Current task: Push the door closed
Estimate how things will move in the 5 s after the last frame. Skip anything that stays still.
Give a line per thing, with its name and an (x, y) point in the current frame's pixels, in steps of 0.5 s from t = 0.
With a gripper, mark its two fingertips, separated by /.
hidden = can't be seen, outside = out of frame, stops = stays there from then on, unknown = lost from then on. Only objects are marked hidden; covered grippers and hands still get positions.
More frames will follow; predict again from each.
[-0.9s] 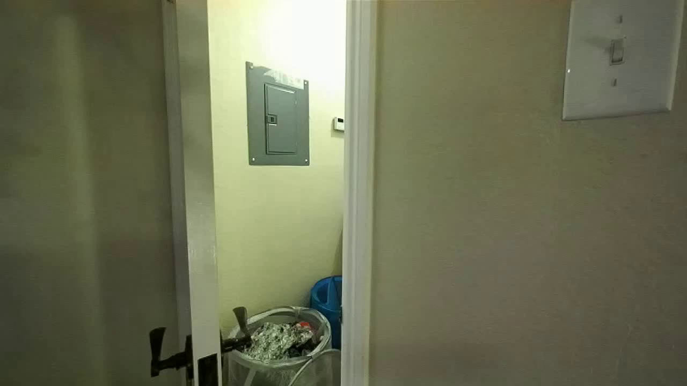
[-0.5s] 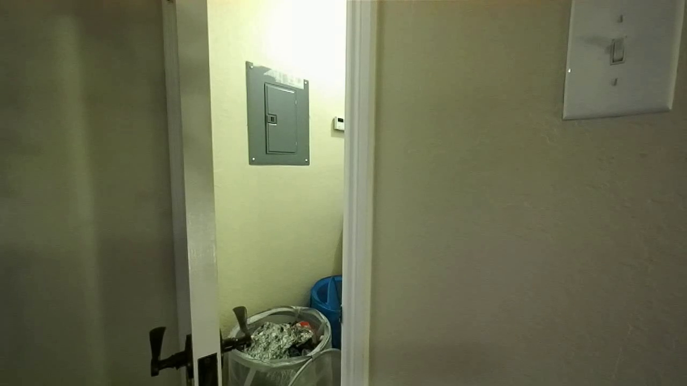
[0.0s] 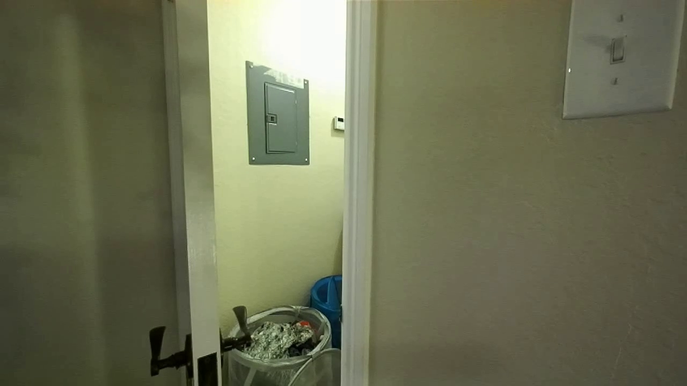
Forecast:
white panelled door: (199, 193) (199, 193) (199, 193) (199, 193) (199, 193) (206, 193) (221, 193) (240, 193) (255, 193) stops
gripper: outside outside/(2, 252) (86, 264)/(73, 238) (137, 219)/(111, 205) (167, 186)/(146, 180) (189, 184)/(183, 183) (225, 181)/(223, 181) (271, 188)/(269, 187) (306, 185)/(304, 184) (321, 182)/(319, 181) (325, 182)/(323, 181)

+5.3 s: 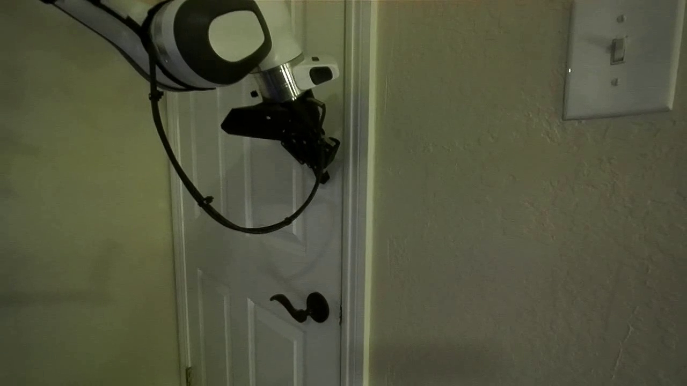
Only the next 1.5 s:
gripper: (326, 182)/(324, 182) (324, 190)/(317, 189) (313, 196)/(285, 191) (242, 200)/(196, 190)

